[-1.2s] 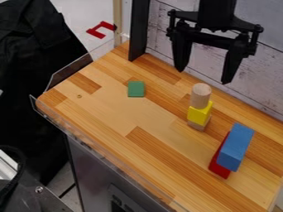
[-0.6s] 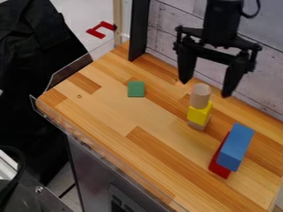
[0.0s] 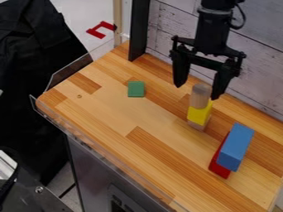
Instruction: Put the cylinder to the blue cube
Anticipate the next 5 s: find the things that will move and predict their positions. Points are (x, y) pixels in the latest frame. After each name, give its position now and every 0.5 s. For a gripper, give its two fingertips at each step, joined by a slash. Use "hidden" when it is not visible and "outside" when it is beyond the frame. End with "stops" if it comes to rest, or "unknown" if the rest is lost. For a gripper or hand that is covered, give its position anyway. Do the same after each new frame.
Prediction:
wooden cylinder: (200, 96) (200, 96) (199, 96) (194, 94) (202, 91) (227, 94) (241, 121) (235, 132) (235, 134) (237, 134) (238, 134)
black robot gripper: (178, 87)/(214, 100) (174, 87)/(209, 99) (175, 95)/(204, 106) (177, 103)/(199, 110) (183, 100)/(206, 108) (205, 104)/(232, 114) (218, 131)/(244, 143) (213, 142)/(238, 154) (214, 143)/(239, 156) (199, 112)/(232, 125) (184, 82)/(226, 95)

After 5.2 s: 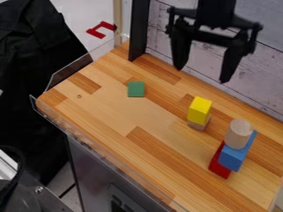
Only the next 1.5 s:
black robot gripper: (179, 69)/(223, 82) (175, 70)/(218, 85) (172, 71)/(213, 87) (170, 72)/(208, 89)

